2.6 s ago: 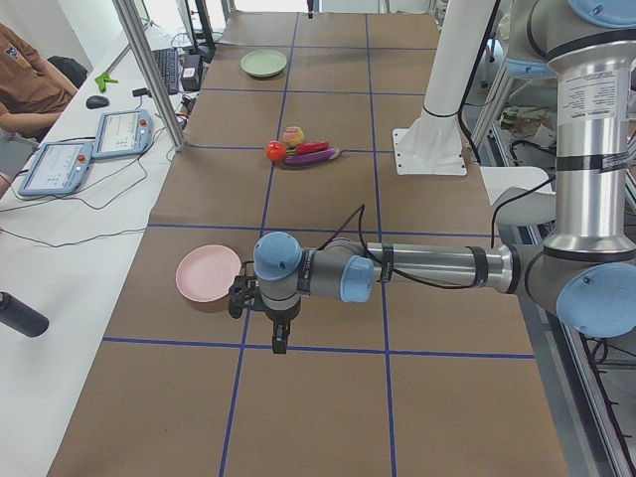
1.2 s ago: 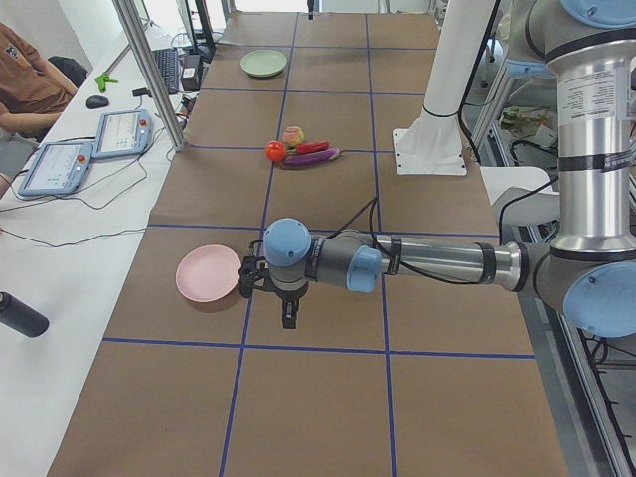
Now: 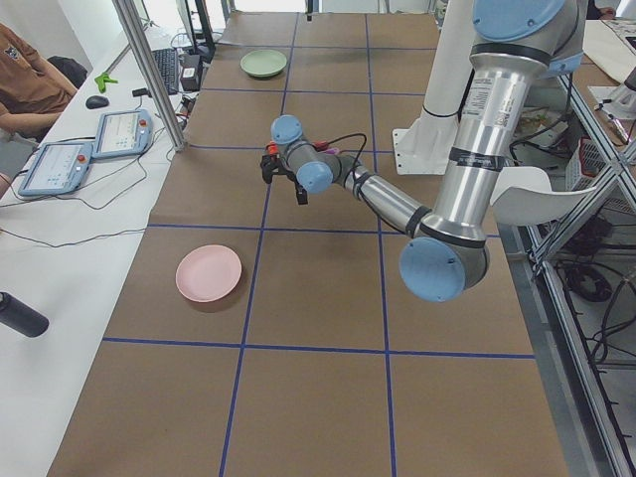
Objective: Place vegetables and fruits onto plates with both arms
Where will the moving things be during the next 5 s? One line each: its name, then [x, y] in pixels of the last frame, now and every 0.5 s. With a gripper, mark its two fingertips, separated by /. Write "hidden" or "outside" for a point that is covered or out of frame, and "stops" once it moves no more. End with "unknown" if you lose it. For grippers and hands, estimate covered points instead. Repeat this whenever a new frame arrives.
purple eggplant: [311, 157] [311, 157] [311, 157] [311, 157] [311, 157] [311, 157] [311, 157] [311, 157] [302, 167] [279, 191] [224, 232]
robot's left gripper: [306, 198]/[305, 176] [315, 161]/[314, 143] [321, 157]/[320, 141] [319, 159]/[317, 144] [319, 162]/[317, 149] [320, 163]/[318, 150] [320, 165]/[317, 153] [319, 162]/[318, 156] [317, 162]/[316, 156] [290, 195]/[288, 190] [228, 243]/[226, 236]

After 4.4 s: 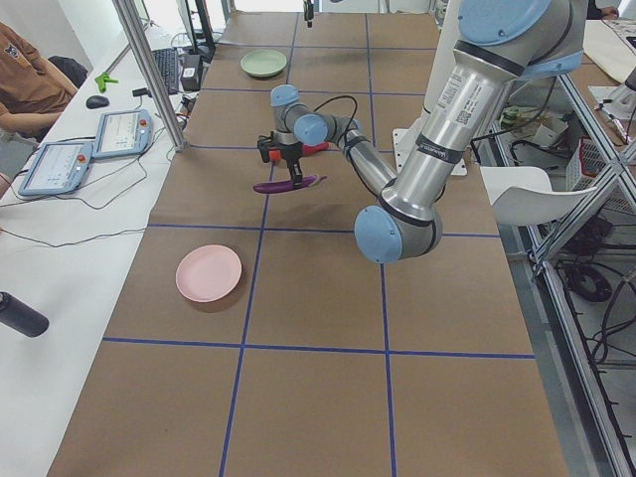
purple eggplant: [287, 185] [232, 226] [194, 256] [197, 260] [202, 268] [206, 274] stops
robot's left gripper: [297, 188]/[295, 182] [237, 237]/[235, 230] [203, 261]/[201, 254] [209, 264]/[207, 256] [215, 267]/[211, 248] [226, 234]/[219, 212] [242, 207]/[234, 185] [258, 195]/[251, 174] [262, 194]/[256, 174] stops
robot's right gripper: [310, 29]/[308, 24] [310, 30]/[307, 24] [311, 31]/[308, 26] [309, 31]/[307, 25] [307, 30]/[304, 24] [298, 34]/[297, 29] [293, 60]/[296, 54] [301, 93]/[306, 86] [298, 115]/[305, 107] [294, 127]/[302, 119] [292, 134]/[301, 126]

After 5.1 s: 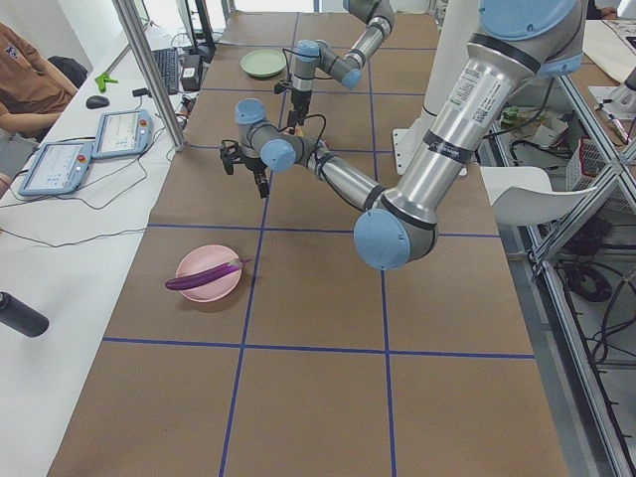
red chili pepper: hidden hidden hidden hidden hidden hidden [310, 148] [310, 148] [309, 148] [306, 145] [289, 154]
yellow-pink peach: [293, 136] [290, 128] [286, 121] [282, 113] [274, 90] [265, 67] [259, 49] [265, 51] [270, 53] stops
robot's left gripper: [264, 197]/[258, 177] [264, 198]/[258, 178] [264, 198]/[258, 178] [269, 190]/[263, 171] [291, 166]/[283, 149] [311, 150]/[303, 135] [314, 148]/[306, 136] [315, 151]/[307, 139] [313, 153]/[306, 142] [310, 152]/[306, 147] [302, 145]/[300, 140]
robot's right gripper: [292, 135]/[301, 127] [292, 140]/[301, 132] [292, 140]/[301, 133] [278, 121]/[287, 116] [254, 78]/[261, 72] [250, 57]/[255, 49] [261, 55]/[265, 46] [268, 56]/[272, 47] [271, 57]/[274, 47] [269, 57]/[273, 46] [265, 58]/[269, 48]

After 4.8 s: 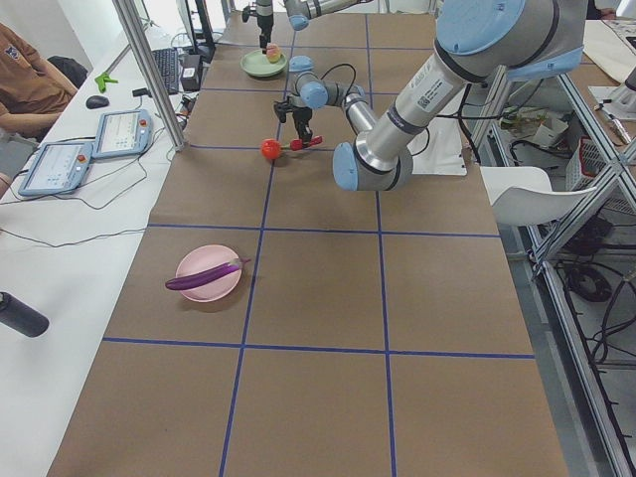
red chili pepper: [304, 143] [271, 165] [238, 188] [205, 210] [200, 233] [197, 255] [203, 263] stops
round red fruit: [270, 149] [277, 151] [284, 153] [291, 155] stops
robot's left gripper: [305, 148]/[302, 144] [296, 149]/[294, 145] [240, 183]/[237, 178] [199, 226]/[194, 221] [190, 245]/[186, 239] [197, 262]/[193, 256] [202, 260]/[194, 241] [208, 251]/[199, 231] [212, 249]/[201, 229] [214, 247]/[203, 227] [215, 245]/[204, 225]
robot's right gripper: [266, 56]/[270, 45] [263, 64]/[269, 55] [267, 86]/[275, 78] [280, 103]/[288, 96] [291, 115]/[299, 108] [299, 123]/[307, 116] [301, 133]/[311, 126] [291, 144]/[305, 138] [282, 150]/[301, 145] [275, 150]/[295, 146] [273, 153]/[293, 149]

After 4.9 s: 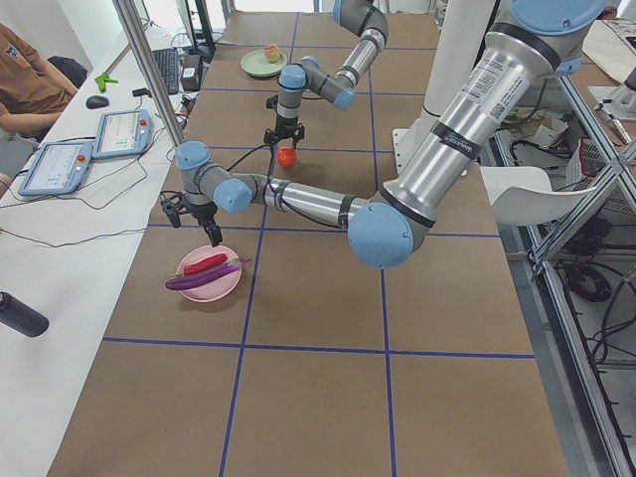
round red fruit: [287, 157] [288, 157] [288, 157] [284, 147] [270, 113] [257, 78] [254, 63] [260, 63] stops
robot's left gripper: [215, 245]/[204, 225] [216, 243]/[203, 224] [216, 241]/[203, 221] [216, 239]/[204, 220] [217, 232]/[206, 212] [234, 227]/[224, 205] [249, 223]/[238, 201] [251, 226]/[241, 205] [254, 221]/[245, 199] [270, 242]/[269, 216] [274, 287]/[280, 259]
robot's right gripper: [273, 153]/[293, 149] [275, 155]/[295, 151] [278, 157]/[298, 152] [274, 152]/[290, 147] [251, 109]/[266, 103] [244, 74]/[255, 66] [251, 66]/[259, 57] [257, 68]/[264, 59] [260, 61]/[267, 51] [278, 44]/[282, 35] [304, 31]/[305, 23]

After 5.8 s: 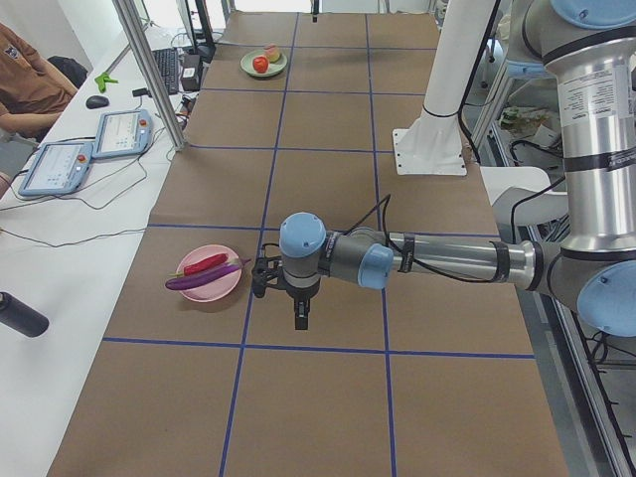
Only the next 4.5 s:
robot's left gripper: [300, 324]/[302, 290] [303, 322]/[304, 289] [298, 322]/[303, 288] [299, 324]/[304, 290] [306, 321]/[310, 287] [311, 323]/[314, 289] [317, 328]/[320, 294] [316, 330]/[318, 296] [316, 331]/[319, 297] [317, 335]/[319, 300]
robot's right gripper: [315, 25]/[313, 17] [314, 23]/[311, 16] [316, 18]/[312, 10] [320, 15]/[316, 8] [321, 16]/[317, 8] [323, 15]/[320, 7] stops

